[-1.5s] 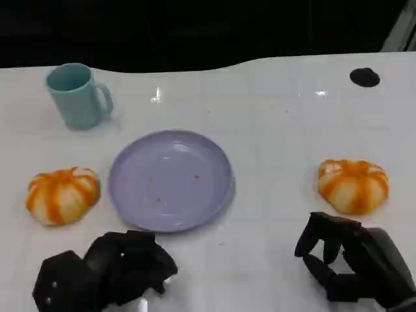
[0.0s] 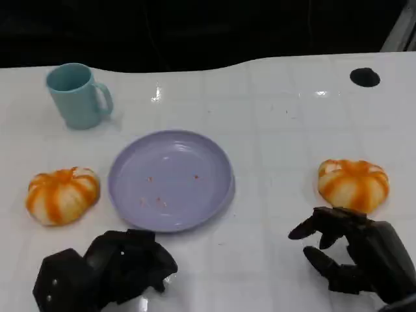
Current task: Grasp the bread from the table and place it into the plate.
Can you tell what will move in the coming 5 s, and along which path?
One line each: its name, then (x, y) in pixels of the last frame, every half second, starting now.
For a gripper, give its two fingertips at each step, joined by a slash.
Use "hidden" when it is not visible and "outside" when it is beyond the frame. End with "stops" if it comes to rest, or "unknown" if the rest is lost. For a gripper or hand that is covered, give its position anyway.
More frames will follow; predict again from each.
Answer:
orange-striped bread roll: (353, 187) (353, 187) (353, 187) (353, 187) (353, 187) (347, 186) (344, 183) (318, 178) (276, 175) (235, 175) (194, 175)
right gripper: (305, 248)/(290, 237) (319, 235)/(305, 194) (333, 222)/(319, 152) (342, 219)/(327, 149) (349, 219)/(332, 155) (343, 212)/(327, 166) (334, 204)/(323, 171) (310, 204)/(299, 172) (272, 204)/(257, 171) (232, 203)/(215, 170) (193, 202)/(174, 168)

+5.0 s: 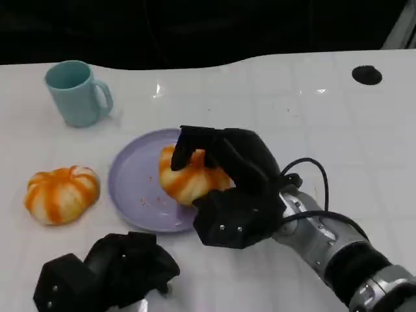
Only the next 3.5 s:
orange-striped bread roll: (194, 175) (189, 184) stops
right gripper: (193, 202)/(174, 168) (180, 196)/(161, 137) (198, 211)/(178, 141) (234, 211)/(213, 162) (280, 232)/(266, 222) (292, 241)/(278, 235) (304, 249)/(290, 247) (316, 257)/(302, 259)

